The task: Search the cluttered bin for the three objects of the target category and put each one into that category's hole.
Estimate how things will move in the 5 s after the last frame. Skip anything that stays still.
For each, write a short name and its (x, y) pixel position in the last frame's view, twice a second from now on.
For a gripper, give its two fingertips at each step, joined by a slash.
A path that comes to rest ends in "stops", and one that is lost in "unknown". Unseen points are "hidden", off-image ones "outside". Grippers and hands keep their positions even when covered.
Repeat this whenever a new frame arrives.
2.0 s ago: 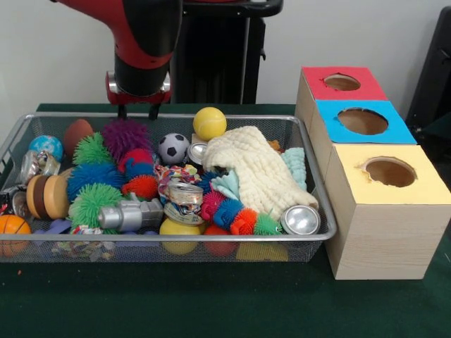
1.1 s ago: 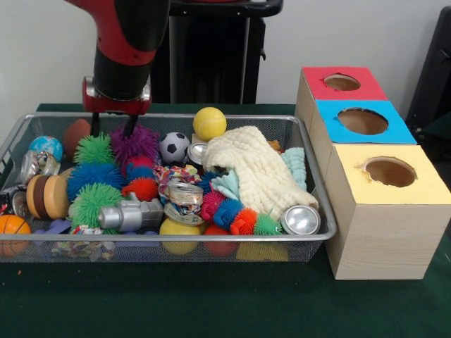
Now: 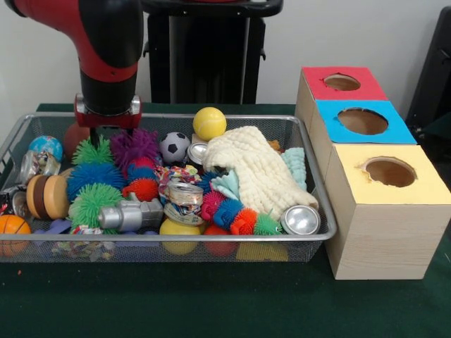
purple spiky ball: (135, 149) (141, 152) (151, 151) (159, 148) (144, 151) (135, 149) (128, 146) (104, 131) (57, 102) (29, 105) (22, 138)
green spiky ball with eyes: (94, 156) (97, 154) (102, 152) (105, 153) (99, 151) (95, 151) stops
gripper: (120, 151)/(96, 152) (133, 155)/(109, 157) (162, 155)/(138, 159) (178, 147)/(156, 151) (155, 148)/(132, 151) (139, 141)/(119, 140) (122, 137)/(122, 137) (102, 125)/(102, 125) (48, 83)/(48, 83) (28, 88)/(28, 88) (19, 129)/(19, 129)

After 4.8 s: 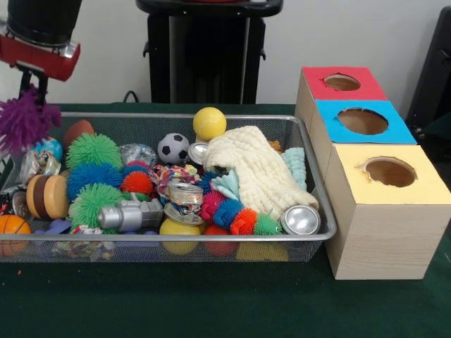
purple spiky ball: (25, 123) (17, 162) (45, 191) (53, 207) stops
green spiky ball with eyes: (94, 154) (94, 154) (94, 154) (94, 154) (94, 154) (94, 154) (94, 154) (94, 155) (98, 154) (103, 153) (106, 151)
gripper: (23, 116)/(23, 116) (13, 155)/(13, 155) (37, 181)/(37, 181) (91, 195)/(61, 194) (124, 176)/(95, 177) (135, 99)/(109, 102) (130, 110)/(105, 114) (122, 146)/(98, 150) (128, 155)/(105, 159) (142, 156)/(120, 160) (145, 154)/(123, 158)

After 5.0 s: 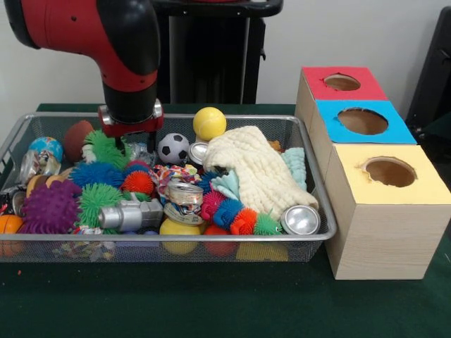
green spiky ball with eyes: (106, 151) (102, 151) (90, 151) (80, 153) (67, 153) (55, 153) (50, 153) stops
brown toy football: (79, 140) (78, 140) (76, 135) (74, 131) (75, 133) (79, 138) (82, 142) (90, 145) (97, 147) stops
blue globe ball: (46, 151) (46, 151) (45, 149) (45, 145) (43, 139) stops
crushed silver can: (39, 168) (39, 168) (37, 167) (34, 167) (29, 167) (24, 166) (21, 169) stops
crumpled clear plastic bottle: (137, 156) (135, 156) (122, 156) (112, 156) (99, 158) (86, 160) (79, 163) hidden hidden hidden hidden
gripper: (145, 153)/(123, 158) (138, 152)/(116, 156) (126, 154)/(105, 158) (116, 154)/(94, 157) (104, 156)/(82, 158) (89, 160)/(66, 160) (88, 166)/(65, 166) (90, 167)/(66, 167) (90, 168)/(68, 168) stops

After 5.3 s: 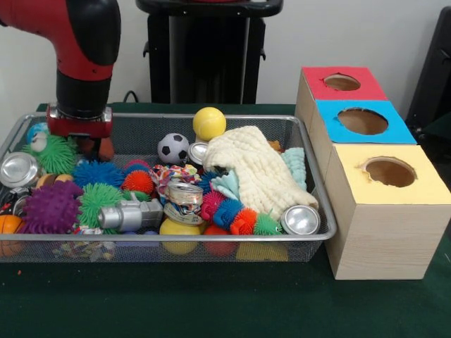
green spiky ball with eyes: (51, 154) (67, 152) stops
brown toy football: (96, 147) (137, 149) (144, 151) stops
crumpled clear plastic bottle: (82, 165) (104, 156) stops
gripper: (86, 167)/(66, 166) (81, 151)/(81, 151) (101, 144)/(101, 144) (110, 149)/(110, 149) (124, 151)/(124, 151) (132, 126)/(109, 127) (106, 121)/(81, 121) (91, 145)/(66, 144) (102, 157)/(78, 157) (112, 163)/(89, 165) (111, 168)/(88, 170)

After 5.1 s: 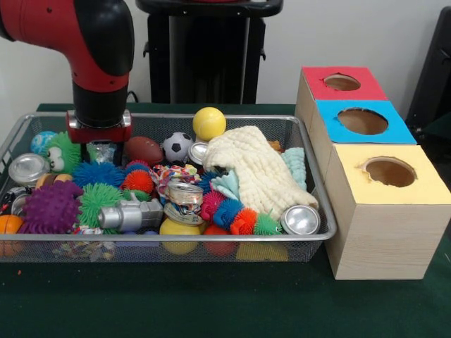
purple spiky ball: (51, 208) (51, 208) (51, 208) (51, 208) (51, 208) (51, 208) (52, 209) (54, 210) (56, 211) (56, 211) (60, 213)
green spiky ball with eyes: (69, 153) (69, 153) (71, 152) (70, 155) (65, 156) (63, 156) (60, 157) (55, 161) (52, 165) (52, 169) (53, 174)
crushed silver can: (29, 170) (31, 170) (32, 169) (30, 169) (28, 170) (24, 169) (17, 169) (15, 172) (16, 177) stops
crumpled clear plastic bottle: (103, 155) (110, 154) (106, 153) (106, 157) (101, 158) (94, 161) (89, 164) hidden hidden hidden hidden
blue spiky ball: (98, 181) (98, 181) (98, 181) (98, 181) (98, 181) (98, 181) (98, 181) (99, 181) (102, 181) (105, 180) (111, 180)
toy hamburger: (55, 194) (55, 194) (55, 194) (55, 194) (55, 194) (55, 194) (55, 195) (58, 196) (64, 197) (69, 198) (78, 199)
gripper: (110, 169)/(87, 171) (118, 162)/(96, 165) (112, 147)/(89, 150) (109, 150)/(87, 153) (104, 151)/(82, 154) (100, 154)/(78, 156) (92, 168)/(71, 169) (80, 174)/(59, 175) (71, 182)/(49, 182) (64, 189)/(44, 189) (60, 198)/(43, 197)

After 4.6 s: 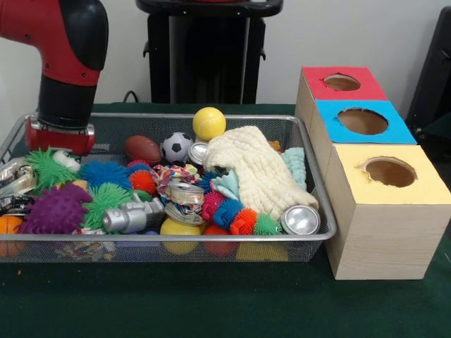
purple spiky ball: (56, 211) (61, 214) (63, 215) (68, 214) (60, 211) (50, 207) stops
green spiky ball with eyes: (51, 170) (54, 175) (55, 177) (68, 175) (91, 159) (145, 132) (215, 138) (209, 177) (181, 177) (118, 149) (44, 115)
brown toy football: (143, 151) (143, 151) (143, 151) (143, 150) (144, 150) hidden (143, 149) (139, 149) (133, 149) hidden (136, 149)
crushed silver can: (16, 178) (16, 176) (20, 180) (39, 177) (54, 172) (60, 161) stops
crumpled clear plastic bottle: hidden hidden hidden (37, 199) (29, 193) (23, 175) stops
blue spiky ball: (106, 180) (112, 180) (115, 179) (122, 178) (118, 174) (102, 173) (101, 175) (99, 175) stops
toy hamburger: (69, 198) (80, 199) (85, 198) (95, 198) (83, 196) (57, 191) (53, 190) stops
multicoloured patterned cloth: (176, 180) (176, 180) (176, 180) (178, 180) (177, 180) (176, 180) (175, 180) (163, 180) (139, 174) (78, 156) (46, 150)
crushed labelled can: (184, 204) (185, 204) (186, 204) (189, 203) (190, 203) (189, 203) (189, 203) (178, 203) (155, 202) (137, 187) (161, 194)
gripper: (63, 190)/(42, 190) (59, 200)/(44, 199) (54, 200)/(54, 200) (69, 202)/(69, 202) (83, 192)/(83, 192) (143, 163)/(143, 163) (214, 168)/(214, 168) (206, 206)/(206, 206) (156, 198)/(156, 198) (100, 165)/(100, 165) (26, 128)/(26, 128)

